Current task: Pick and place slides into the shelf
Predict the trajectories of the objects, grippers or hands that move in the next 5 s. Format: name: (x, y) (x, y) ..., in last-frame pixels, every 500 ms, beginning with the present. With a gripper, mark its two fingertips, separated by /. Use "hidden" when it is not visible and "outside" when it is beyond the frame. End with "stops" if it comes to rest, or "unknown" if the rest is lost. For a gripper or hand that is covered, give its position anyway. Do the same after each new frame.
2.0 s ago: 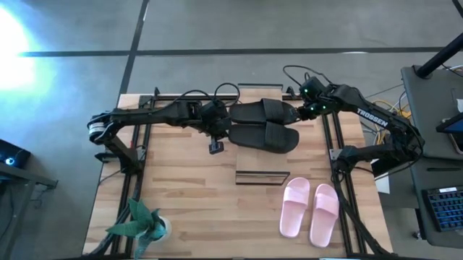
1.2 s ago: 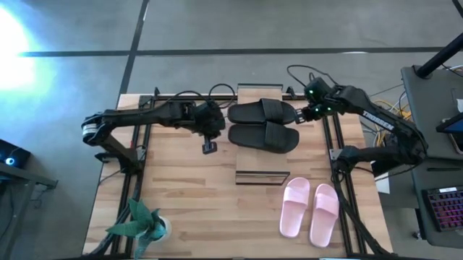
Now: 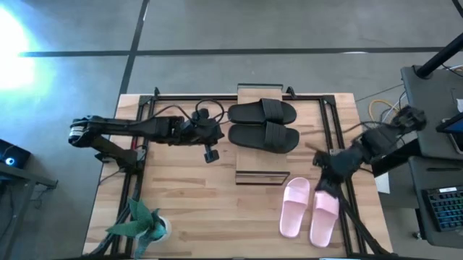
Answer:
robot's left gripper: (223, 135)/(223, 135) (224, 147)/(224, 147) (224, 156)/(224, 156) (214, 159)/(214, 159) (207, 161)/(207, 161) (206, 159)/(206, 159) (200, 159)/(200, 159) (198, 157)/(198, 157) (198, 157)/(198, 157) (198, 157)/(198, 157) (204, 161)/(204, 161)
robot's right gripper: (316, 191)/(316, 191) (326, 214)/(326, 214) (319, 225)/(319, 225) (296, 217)/(296, 217) (296, 216)/(296, 215) (294, 212)/(296, 205) (299, 205)/(301, 198) (302, 203)/(304, 194) (301, 200)/(304, 192) (300, 192)/(301, 189) (295, 206)/(295, 206)

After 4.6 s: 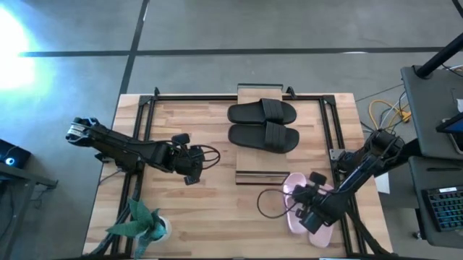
pink slide sandal: (297, 203) (285, 213) (270, 219) (239, 208) (216, 197) (196, 185) (200, 179) (200, 174) stops
robot's left gripper: (198, 157)/(198, 157) (207, 162)/(207, 162) (201, 158)/(201, 158) (182, 154)/(182, 154) (176, 153)/(176, 153) (167, 137)/(167, 137) (163, 134)/(163, 134) (163, 135)/(163, 135) (183, 163)/(183, 163) (192, 168)/(192, 168) (194, 177)/(194, 177)
robot's right gripper: (301, 193)/(302, 192) (293, 206)/(293, 205) (269, 207)/(269, 207) (234, 193)/(234, 193) (209, 183)/(209, 183) (196, 169)/(196, 169) (198, 166)/(200, 160) (200, 166)/(204, 159) (212, 134)/(218, 127) (244, 122)/(250, 116) (254, 119)/(261, 113)

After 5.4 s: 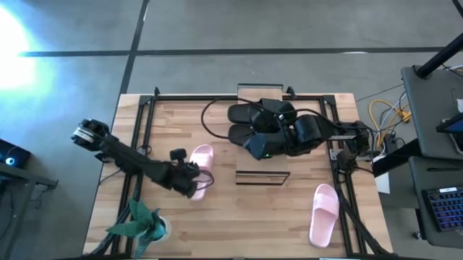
pink slide sandal: (200, 173) (204, 159) (206, 154) (206, 154) (206, 152) (206, 145) (205, 138) (207, 138) (208, 137) (219, 137) (225, 137)
robot's left gripper: (194, 169)/(194, 169) (203, 146)/(203, 146) (197, 162)/(197, 162) (200, 170)/(200, 173) (209, 171)/(210, 172) (214, 151)/(214, 151) (200, 149)/(200, 149) (169, 142)/(169, 142) (176, 139)/(176, 139) (199, 133)/(199, 133) (212, 130)/(212, 130)
robot's right gripper: (256, 122)/(259, 119) (255, 124)/(258, 121) (255, 125)/(258, 122) (254, 138)/(260, 133) (255, 139)/(261, 135) stops

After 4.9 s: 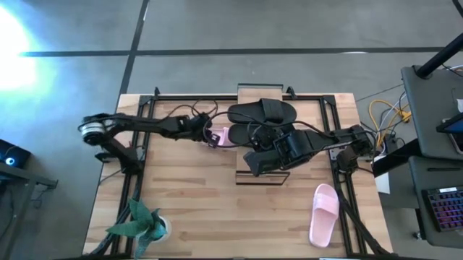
pink slide sandal: (225, 137) (225, 137) (234, 138) hidden hidden hidden (258, 142) stops
robot's left gripper: (212, 135)/(212, 135) (191, 133)/(191, 133) (202, 136)/(202, 136) (219, 143)/(219, 143) (225, 139)/(225, 139) (204, 141)/(204, 141) (201, 158)/(201, 158) stops
robot's right gripper: (257, 141)/(261, 138) (257, 141)/(261, 138) (257, 141)/(261, 138) (258, 141)/(261, 138) (258, 142)/(262, 139) (263, 138)/(267, 135) (297, 177)/(300, 175) (319, 227)/(322, 225) (317, 240)/(323, 230) (323, 223)/(330, 214) (329, 214)/(336, 205)

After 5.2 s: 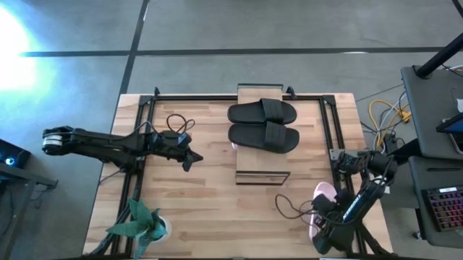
pink slide sandal: (323, 214) (321, 212) (300, 227) (258, 225) (221, 208) (208, 191) (212, 186) (212, 186) (213, 185) (216, 182) (219, 179)
robot's left gripper: (203, 158)/(203, 158) (203, 158)/(203, 158) (203, 157)/(203, 157) (201, 159)/(201, 159) (185, 159)/(185, 159) (178, 156)/(178, 156) (178, 160)/(178, 160) (179, 179)/(179, 179) (187, 187)/(187, 187) (192, 185)/(192, 185) (210, 164)/(210, 164)
robot's right gripper: (331, 206)/(339, 198) (329, 205)/(330, 203) (310, 219)/(310, 219) (254, 208)/(254, 208) (217, 193)/(217, 193) (208, 178)/(209, 174) (208, 176)/(212, 167) (234, 159)/(234, 158) (251, 140)/(251, 140) (260, 132)/(260, 132) (260, 134)/(260, 134)

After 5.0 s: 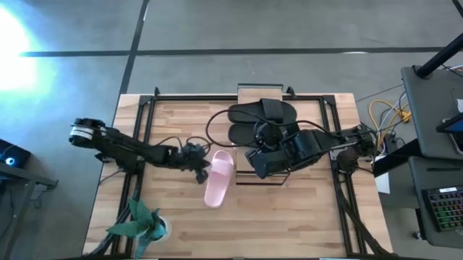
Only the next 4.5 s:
pink slide sandal: (219, 179) (219, 179) (220, 178) (220, 178) (221, 178) (220, 175) (220, 172) (220, 172) (223, 171) (236, 170)
robot's left gripper: (210, 164)/(210, 164) (200, 162)/(200, 162) (205, 184)/(205, 184) (220, 203)/(220, 203) (225, 210)/(225, 210) (213, 197)/(213, 197) (199, 184)/(199, 184) (186, 184)/(186, 184) (190, 178)/(190, 178) (209, 174)/(209, 174)
robot's right gripper: (260, 134)/(260, 134) (260, 136)/(260, 136) (261, 137)/(261, 137) (262, 141)/(262, 141) (265, 144)/(265, 144) stops

